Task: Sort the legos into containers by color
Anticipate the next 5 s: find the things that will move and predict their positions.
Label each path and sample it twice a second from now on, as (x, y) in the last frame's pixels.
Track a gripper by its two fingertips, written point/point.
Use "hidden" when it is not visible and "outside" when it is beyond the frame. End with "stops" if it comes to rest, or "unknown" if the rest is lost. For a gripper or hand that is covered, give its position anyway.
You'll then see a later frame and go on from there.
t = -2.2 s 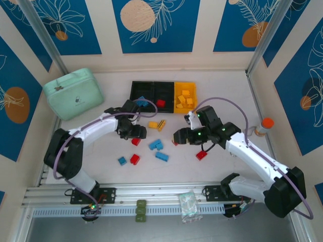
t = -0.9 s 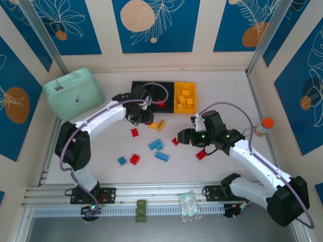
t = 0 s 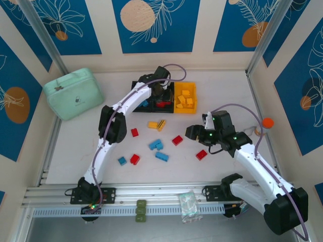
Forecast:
red lego brick: (177, 140) (177, 140) (177, 140) (177, 140) (177, 140) (176, 137) (172, 124) (166, 106) (162, 96) stops
robot's left gripper: (166, 100)/(170, 101) (164, 102)/(171, 102) (155, 106)/(163, 106) (141, 130)/(151, 130) (137, 139)/(146, 138) (135, 140)/(145, 139) (135, 140)/(145, 139) (133, 137)/(143, 135) (133, 137)/(142, 135) (133, 138)/(142, 136) (130, 138)/(140, 136)
robot's right gripper: (186, 133)/(194, 136) (187, 134)/(195, 137) (185, 137)/(195, 140) (181, 137)/(194, 143) (172, 133)/(185, 140) (174, 137)/(181, 141) (173, 130)/(178, 132) (165, 100)/(170, 102) (161, 92)/(165, 94) (158, 91)/(164, 94) (158, 90)/(166, 92)

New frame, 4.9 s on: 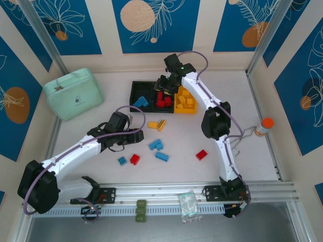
robot's left gripper: (132, 138)/(141, 136) (127, 137)/(136, 135) (127, 134)/(139, 132) (130, 133)/(136, 132) (135, 126)/(140, 125) (155, 106)/(160, 105) (164, 94)/(169, 94) (161, 94)/(167, 93) (161, 91)/(169, 90) (148, 107)/(157, 107) (130, 140)/(140, 142)
robot's right gripper: (158, 90)/(165, 92) (163, 108)/(172, 110) (161, 132)/(171, 131) (164, 139)/(173, 140) (170, 137)/(180, 138) (183, 136)/(192, 140) (185, 139)/(195, 143) (188, 138)/(197, 143) (187, 138)/(196, 144) (186, 137)/(195, 140) (185, 140)/(194, 143)

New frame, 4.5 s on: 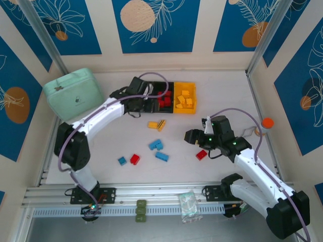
red lego brick: (135, 159) (135, 159) (135, 159) (135, 159) (147, 137) (156, 115) (160, 103) (163, 94) stops
robot's left gripper: (147, 107)/(157, 108) (129, 140)/(140, 142) (129, 155)/(140, 158) (133, 157)/(138, 159) (145, 134)/(150, 135) (153, 114)/(158, 114) (159, 95)/(163, 95) (161, 90)/(165, 90) (160, 90)/(169, 89) (145, 97)/(155, 96) (118, 138)/(131, 136)
robot's right gripper: (186, 137)/(195, 140) (184, 140)/(194, 143) (182, 147)/(192, 149) (182, 146)/(192, 149) (182, 145)/(191, 147) (181, 130)/(190, 133) (179, 122)/(188, 125) (187, 122)/(196, 126) (188, 124)/(197, 128) (179, 129)/(189, 132) (166, 139)/(176, 137)

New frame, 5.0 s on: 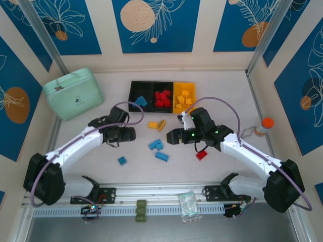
small blue lego brick: (122, 161) (122, 161) (122, 161) (125, 153) (133, 128) (141, 103) (144, 95) (146, 93) stops
robot's left gripper: (118, 137)/(131, 135) (110, 158)/(123, 152) (118, 161)/(125, 157) (120, 157)/(125, 155) (130, 125)/(135, 123) (138, 102)/(143, 100) (141, 91)/(146, 90) (140, 95)/(147, 93) (138, 95)/(147, 94) (130, 130)/(139, 129) (125, 140)/(134, 138)
robot's right gripper: (167, 138)/(176, 137) (156, 148)/(165, 144) (156, 148)/(165, 143) (156, 147)/(165, 143) (162, 138)/(172, 135) (165, 122)/(176, 122) (165, 119)/(176, 119) (170, 120)/(180, 120) (174, 124)/(184, 125) (167, 127)/(178, 129) (159, 123)/(169, 126)

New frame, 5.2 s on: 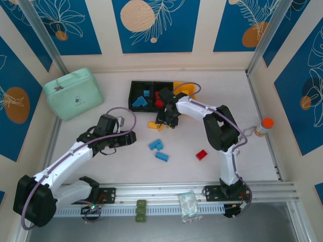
yellow lego brick with black stripes: (161, 125) (161, 125) (161, 125) (163, 126) (166, 123) (178, 105) (182, 97) (181, 95) stops
robot's left gripper: (125, 140)/(135, 138) (126, 141)/(135, 138) (126, 141)/(135, 139) (126, 140)/(135, 138) (127, 140)/(136, 137) (135, 139)/(144, 137) (139, 138)/(148, 136) (140, 138)/(149, 136) (141, 139)/(150, 137) (144, 135)/(156, 134) (144, 126)/(158, 129)
robot's right gripper: (160, 125)/(168, 127) (160, 124)/(169, 127) (158, 120)/(167, 123) (161, 123)/(166, 124) (165, 124)/(168, 124) (180, 104)/(183, 105) (181, 88)/(184, 89) (178, 88)/(184, 91) (184, 91)/(190, 94) (186, 125)/(195, 128) (182, 141)/(190, 143)

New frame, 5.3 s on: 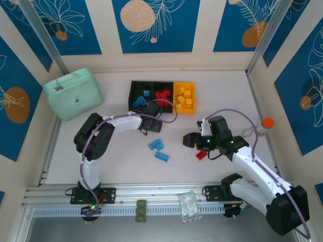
red lego brick: (201, 155) (201, 155) (201, 155) (201, 155) (201, 155) (201, 155) (201, 155) (200, 154) (196, 149) (183, 125) (170, 105)
robot's left gripper: (148, 125)/(158, 127) (152, 123)/(159, 125) (169, 102)/(177, 103) (180, 102)/(188, 103) (182, 101)/(192, 103) (184, 99)/(194, 101) (172, 114)/(182, 116) (151, 136)/(161, 139) (146, 136)/(156, 137) (129, 138)/(140, 136) (125, 142)/(135, 139)
robot's right gripper: (183, 141)/(191, 144) (185, 138)/(193, 141) (197, 135)/(204, 140) (201, 137)/(208, 144) (201, 138)/(208, 145) (202, 141)/(210, 148) (201, 151)/(213, 160) (197, 153)/(207, 159) (196, 150)/(200, 152) (182, 125)/(186, 127) (165, 94)/(169, 96)

